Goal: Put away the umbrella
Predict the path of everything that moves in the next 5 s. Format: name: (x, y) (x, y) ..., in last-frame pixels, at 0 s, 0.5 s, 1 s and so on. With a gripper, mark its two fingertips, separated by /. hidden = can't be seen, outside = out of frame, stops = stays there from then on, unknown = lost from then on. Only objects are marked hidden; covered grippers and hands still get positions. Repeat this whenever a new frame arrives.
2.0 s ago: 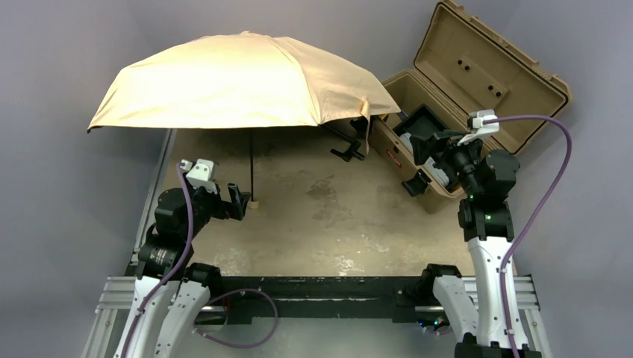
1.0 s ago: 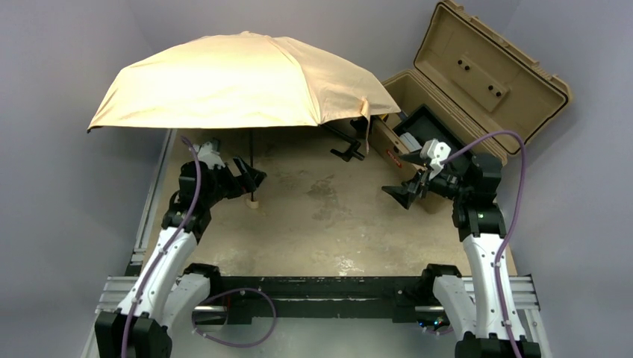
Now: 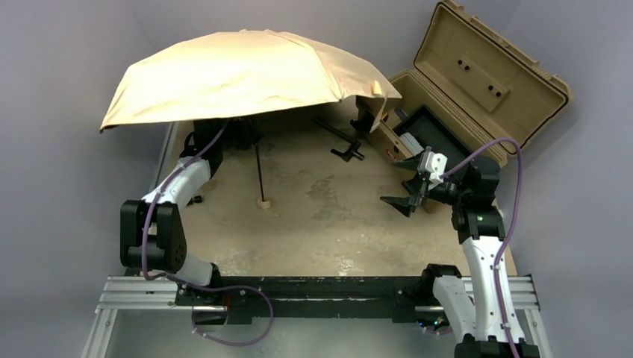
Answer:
beige umbrella: (249, 85) (237, 80) (228, 73) (291, 78) (328, 88) (316, 99) (303, 133) (307, 152) (344, 164) (371, 172) (376, 187)
robot's left gripper: (262, 134)/(263, 134) (257, 113)/(258, 113) (284, 130)/(285, 130) (326, 131)/(328, 131) (335, 121)/(336, 122) (325, 113)/(341, 117) (311, 89)/(321, 92) (322, 95)/(323, 96) (371, 127)/(372, 128) (367, 130)/(373, 134) (342, 112)/(351, 127)
robot's right gripper: (381, 196)/(392, 163) (387, 189)/(395, 156) (374, 212)/(372, 175) (341, 194)/(338, 164) (332, 185)/(330, 173) (333, 185)/(333, 184) (339, 195)/(339, 193) (342, 197)/(340, 191) (341, 193)/(336, 180) (342, 186)/(341, 184) (352, 188)/(351, 186)

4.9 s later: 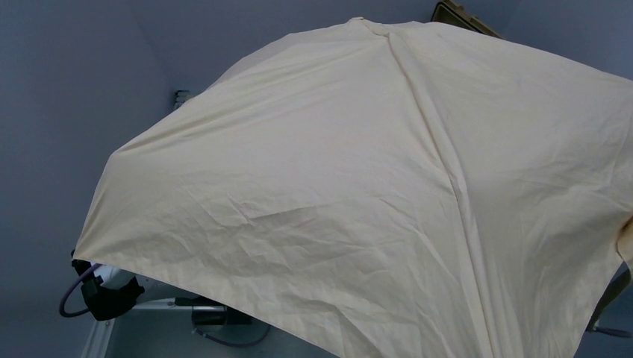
beige umbrella: (376, 188) (376, 183) (376, 178) (376, 176) (374, 164) (362, 146) (361, 130) (361, 115) (370, 124) (363, 143) (342, 117)
robot's left gripper: (340, 116)/(349, 130) (355, 75)/(370, 88) (347, 59)/(358, 65) (345, 60)/(350, 61) (351, 69)/(355, 69) (331, 97)/(334, 96) (346, 102)/(348, 101) (344, 107)/(346, 106) (380, 141)/(382, 140) (362, 151)/(364, 150) (340, 123)/(344, 123)
robot's right gripper: (352, 188)/(351, 187) (350, 188)/(349, 187) (347, 187)/(346, 186) (347, 187)/(346, 185) (347, 181)/(346, 180) (353, 178)/(352, 177) (354, 175)/(354, 174) (356, 177)/(355, 176) (359, 163)/(359, 162) (355, 167)/(354, 164) (356, 181)/(356, 165)

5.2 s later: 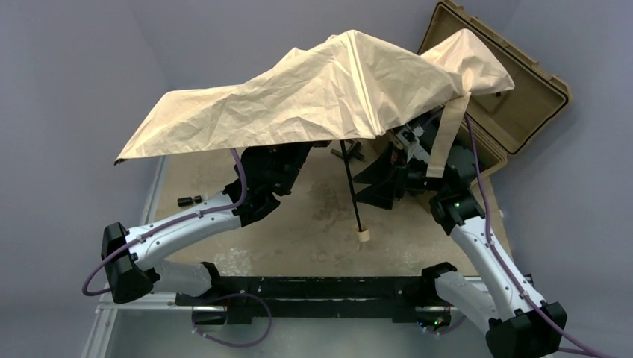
beige umbrella: (331, 104) (334, 101) (334, 117) (347, 124) (343, 120) (328, 114) (329, 106) (320, 133) (310, 163) (307, 171) (307, 169)
robot's left gripper: (338, 103)/(341, 102) (346, 91)/(350, 91) (351, 125)/(354, 125) (365, 148)/(367, 148) (343, 210)/(357, 222) (302, 297)/(302, 321) (316, 324)/(312, 356) (265, 265)/(240, 318) (190, 159)/(208, 192) (221, 144)/(254, 172) (249, 166)/(276, 189)
robot's right gripper: (354, 195)/(353, 178) (353, 189)/(353, 187) (349, 165)/(349, 164) (354, 158)/(354, 157) (355, 154)/(356, 153) (357, 128)/(358, 127) (358, 118)/(359, 117) (355, 124)/(356, 122) (332, 150)/(332, 148) (335, 170)/(335, 168) (329, 148)/(329, 146)

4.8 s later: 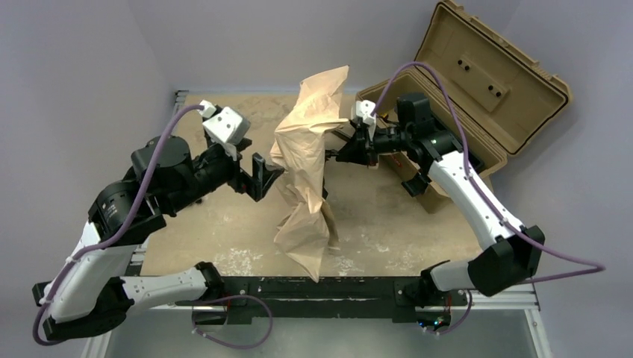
beige umbrella: (309, 168) (305, 172) (306, 171) (309, 178) (311, 190) (315, 191) (316, 188) (317, 188) (321, 191) stops
robot's left gripper: (253, 142)/(283, 167) (276, 208)/(290, 234) (292, 227)/(301, 248) (293, 212)/(294, 212) (303, 194)/(304, 194) (285, 229)/(296, 234) (271, 232)/(282, 239) (300, 227)/(301, 228) (313, 212)/(314, 213) (311, 189)/(316, 192) (315, 230)/(315, 230)
robot's right gripper: (336, 156)/(336, 154) (329, 164)/(329, 162) (331, 161)/(331, 160) (331, 168)/(331, 167) (330, 186)/(330, 184) (338, 204)/(338, 202) (341, 200)/(341, 198) stops

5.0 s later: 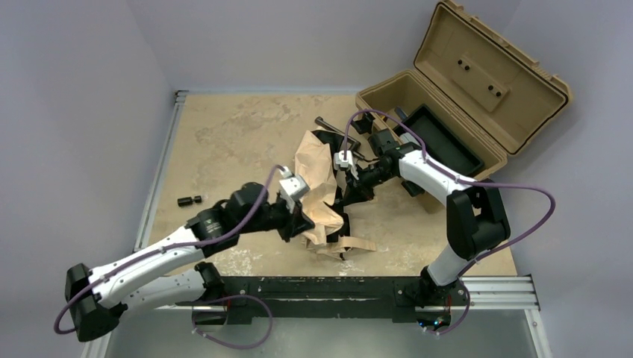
beige umbrella: (322, 193) (323, 193) (322, 193) (313, 180) (309, 175) stops
robot's left gripper: (314, 222)/(314, 223) (319, 223)/(319, 224) (306, 195)/(320, 205) (304, 247)/(317, 255) (315, 242)/(333, 244) (322, 234)/(336, 233) (330, 225)/(336, 225) (332, 232)/(332, 232) (321, 244)/(321, 244) (305, 248)/(306, 248) (300, 251)/(301, 252)
robot's right gripper: (343, 203)/(343, 201) (343, 203)/(343, 202) (342, 200)/(342, 199) (334, 180)/(334, 179) (329, 173)/(329, 172) (328, 175)/(328, 173) (327, 173)/(327, 172) (327, 172)/(327, 171) (328, 169)/(328, 167) (333, 168)/(333, 166) (344, 162)/(344, 160)

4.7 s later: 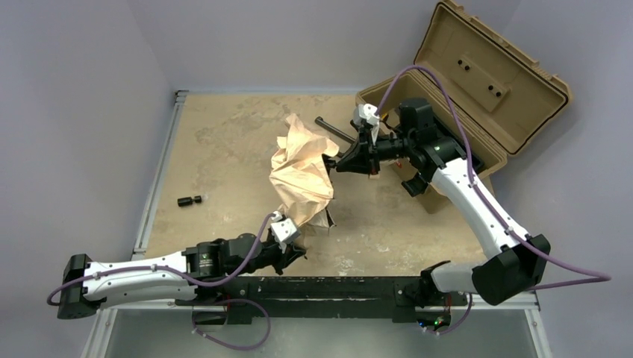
beige umbrella: (308, 172) (311, 173) (314, 174) (316, 176) (316, 171) (318, 171) (323, 182) (324, 188) (321, 173) (317, 157) (313, 149)
robot's left gripper: (305, 249)/(306, 250) (302, 257)/(302, 258) (308, 275)/(308, 275) (296, 264)/(296, 265) (303, 249)/(303, 249) (295, 230)/(295, 231) (289, 210)/(289, 211) (299, 214)/(301, 218) (279, 220)/(293, 233) (278, 239)/(289, 230) (289, 242)/(293, 218)
robot's right gripper: (337, 166)/(337, 165) (345, 162)/(345, 160) (344, 163)/(344, 161) (347, 168)/(347, 166) (348, 165)/(347, 163) (355, 162)/(355, 160) (358, 185)/(357, 183) (355, 181)/(355, 179) (353, 164)/(353, 162) (349, 135)/(349, 132) (346, 134)/(346, 132)

